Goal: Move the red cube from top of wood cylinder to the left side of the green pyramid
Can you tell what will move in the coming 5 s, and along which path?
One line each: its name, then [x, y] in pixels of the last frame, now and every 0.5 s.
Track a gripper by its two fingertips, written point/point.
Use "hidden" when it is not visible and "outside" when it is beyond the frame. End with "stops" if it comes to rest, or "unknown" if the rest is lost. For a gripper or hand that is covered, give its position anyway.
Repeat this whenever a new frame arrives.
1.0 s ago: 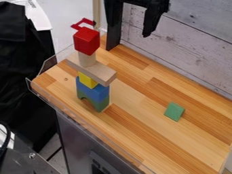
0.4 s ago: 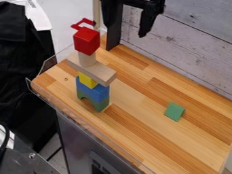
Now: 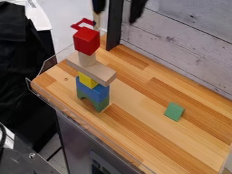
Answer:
red cube: [87, 41] [87, 41] [87, 41] [87, 41] [87, 41] [87, 40] [86, 36] [111, 18] [132, 41] [149, 64] [147, 80]
black robot gripper: [98, 13]/[133, 23] [86, 15]/[120, 24] [74, 17]/[108, 25] [65, 22]/[98, 29] [66, 37]/[99, 43] [70, 48]/[96, 53] [70, 45]/[94, 49] [95, 25]/[119, 31] [118, 47]/[139, 54] [135, 69]/[155, 76] [134, 85]/[152, 93]

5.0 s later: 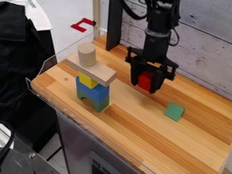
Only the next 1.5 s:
red cube: [147, 80] [146, 94] stops
black robot gripper: [134, 85]/[152, 93] [134, 92]/[153, 100] [134, 66]/[158, 76] [133, 40]/[163, 51]

